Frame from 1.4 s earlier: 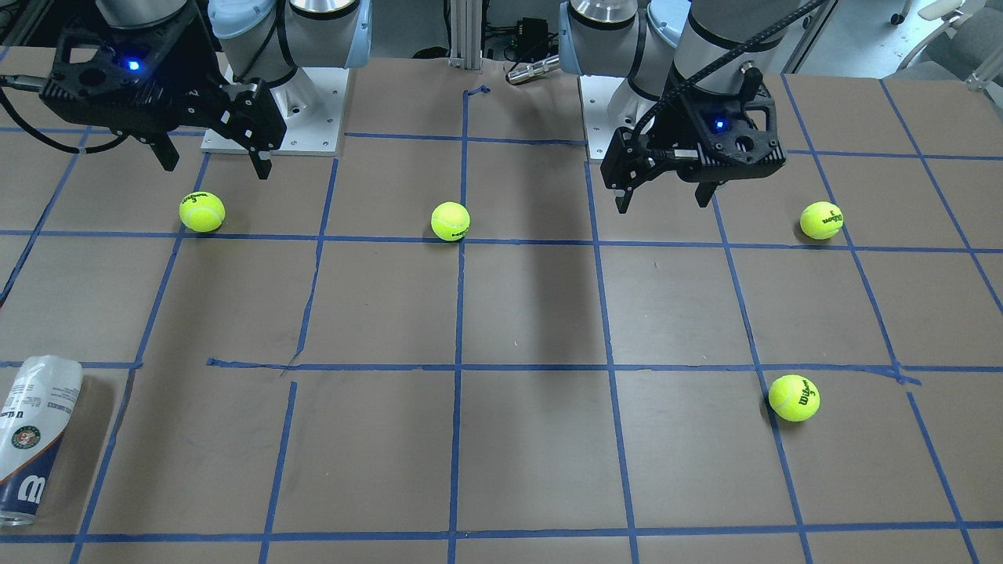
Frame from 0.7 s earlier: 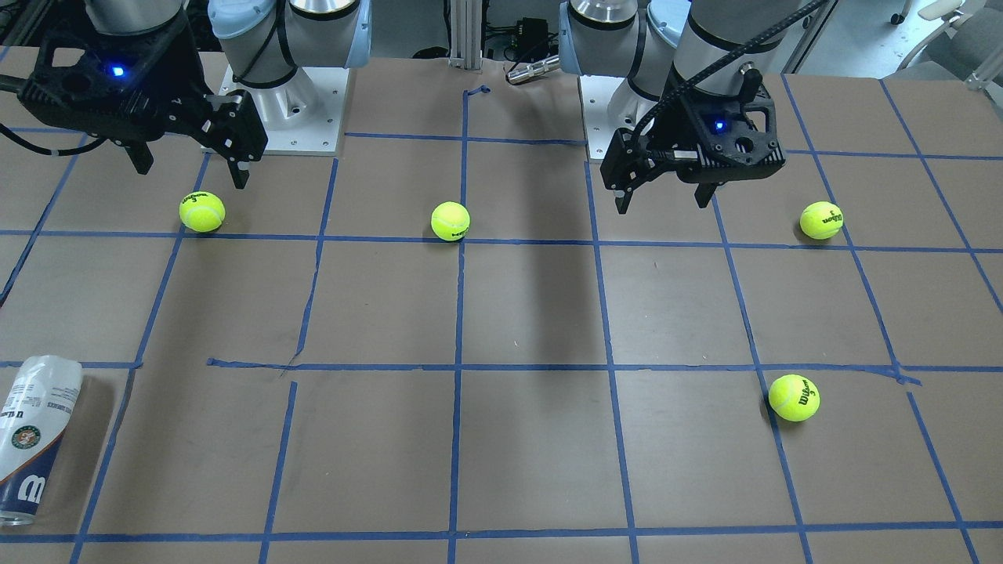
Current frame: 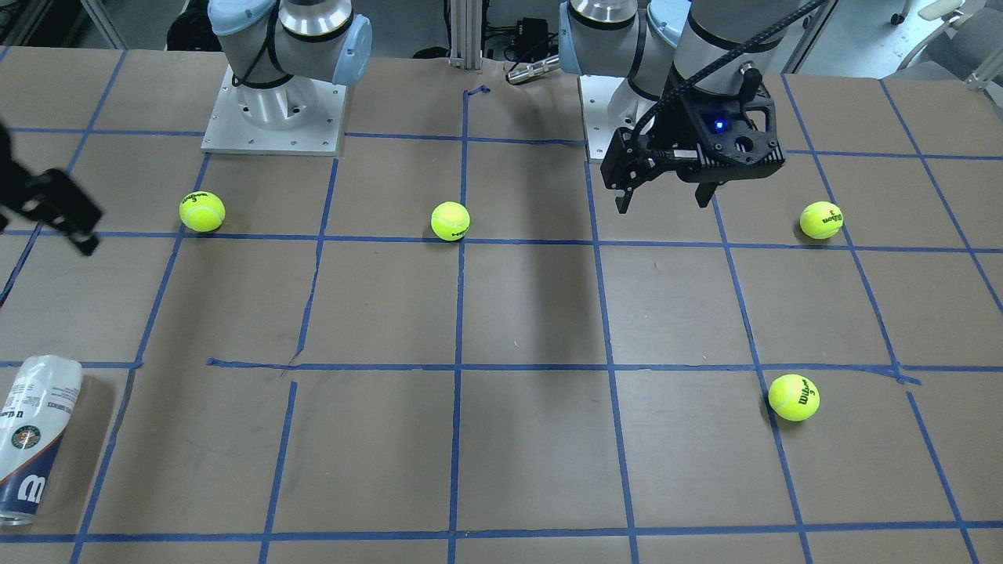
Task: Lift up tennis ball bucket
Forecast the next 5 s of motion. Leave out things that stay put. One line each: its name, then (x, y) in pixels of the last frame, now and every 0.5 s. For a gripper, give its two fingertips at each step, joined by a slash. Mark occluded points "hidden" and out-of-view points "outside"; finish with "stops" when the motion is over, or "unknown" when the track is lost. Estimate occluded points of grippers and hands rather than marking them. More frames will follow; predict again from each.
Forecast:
white and blue tennis ball can: (33, 439) (33, 439) (33, 439) (33, 439) (33, 439) (33, 439) (31, 439) (27, 439) (49, 433) (136, 413) (193, 399)
robot's left gripper: (696, 203)/(623, 209) (696, 203)/(623, 210) (695, 204)/(622, 210) (694, 204)/(622, 210) (694, 204)/(622, 211) (694, 205)/(622, 211) (693, 205)/(621, 211) (692, 205)/(621, 212) (696, 201)/(624, 206) (705, 180)/(629, 184) (701, 179)/(625, 183)
robot's right gripper: (89, 249)/(5, 230) outside outside (21, 508)/outside (24, 503)/outside (36, 496)/outside (38, 507)/outside (37, 505)/outside (29, 506)/outside (132, 478)/(68, 490) (283, 440)/(230, 475)

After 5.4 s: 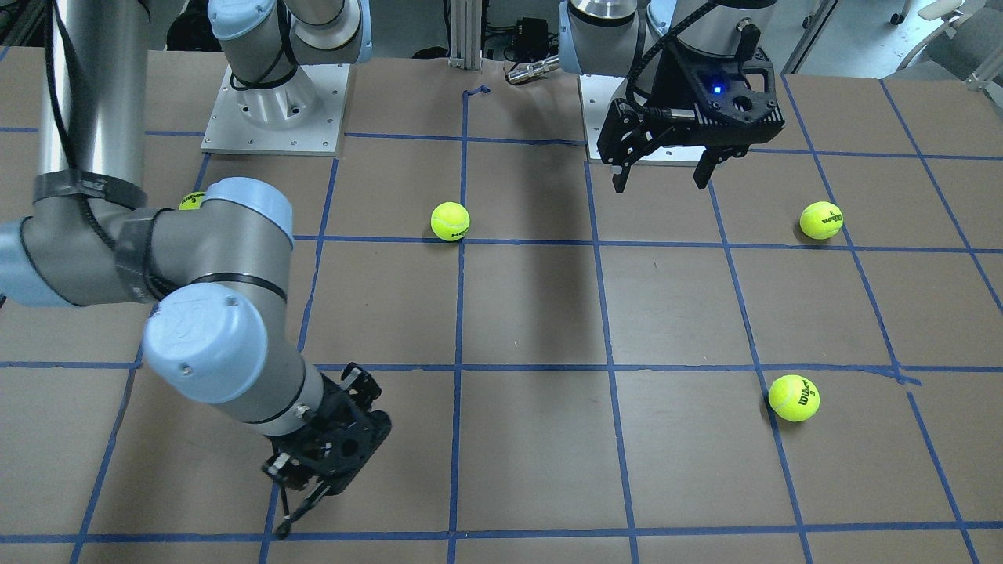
robot's left gripper: (695, 184)/(621, 188) (695, 180)/(621, 185) (696, 179)/(622, 183) (696, 178)/(622, 182) (689, 184)/(616, 187) (690, 198)/(616, 202) (688, 238)/(614, 243) (651, 290)/(584, 289) (624, 339)/(568, 331) (579, 359)/(535, 346) (559, 372)/(521, 359)
robot's right gripper: (371, 418)/(333, 463) (477, 372)/(463, 421) (527, 340)/(525, 385) (542, 336)/(544, 384) (532, 339)/(532, 396) (434, 361)/(413, 427) (336, 269)/(282, 329) (260, 217)/(173, 251) (248, 179)/(154, 190) (240, 187)/(145, 195) (227, 196)/(130, 201)

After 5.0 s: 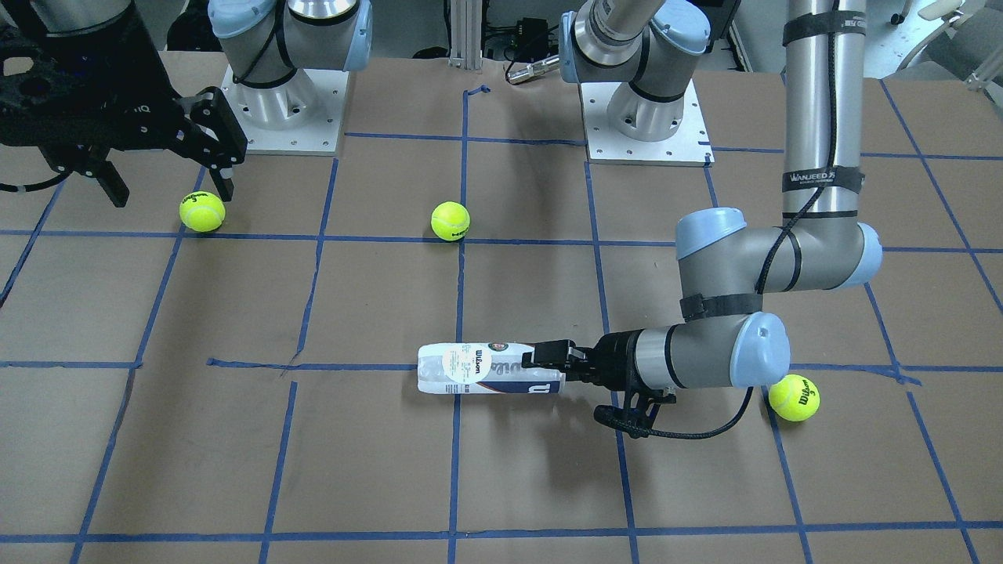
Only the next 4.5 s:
white and blue tennis ball can: (491, 370) (480, 370) (484, 371) (516, 373) (535, 396) (553, 420) stops
robot's left gripper: (561, 372)/(523, 359) (518, 369)/(504, 364) (503, 360)/(501, 359) (534, 356)/(531, 356) (564, 380)/(560, 380) (535, 400)/(531, 399) (535, 404)/(523, 403) (560, 386)/(488, 379) (582, 300)/(498, 290) (627, 218)/(548, 212)

